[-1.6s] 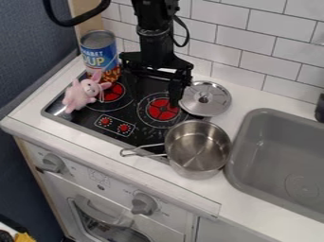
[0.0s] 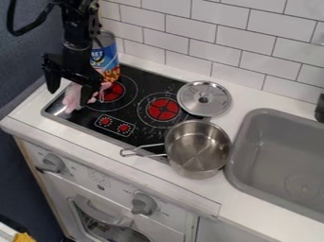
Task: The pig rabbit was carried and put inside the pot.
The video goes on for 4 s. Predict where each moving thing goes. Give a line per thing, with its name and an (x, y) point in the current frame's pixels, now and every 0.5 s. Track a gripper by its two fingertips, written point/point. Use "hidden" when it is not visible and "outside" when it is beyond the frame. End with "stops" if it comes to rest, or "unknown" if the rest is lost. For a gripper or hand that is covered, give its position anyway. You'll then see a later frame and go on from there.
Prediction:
pink plush rabbit: (83, 93) (82, 93) (85, 94) (90, 81) (129, 91) (170, 113) (183, 143) (186, 153) (184, 155)
steel pot with handle: (195, 149) (195, 149) (195, 149) (195, 149) (195, 149) (195, 149) (192, 152) (187, 156) (182, 159)
black robot gripper: (52, 93)/(84, 105) (58, 100)/(78, 109) (64, 104)/(77, 110) (69, 94)/(80, 99) (106, 104)/(118, 110) (145, 125)/(158, 131) (157, 152)/(169, 159) (159, 160)/(178, 169) (155, 161)/(187, 175)

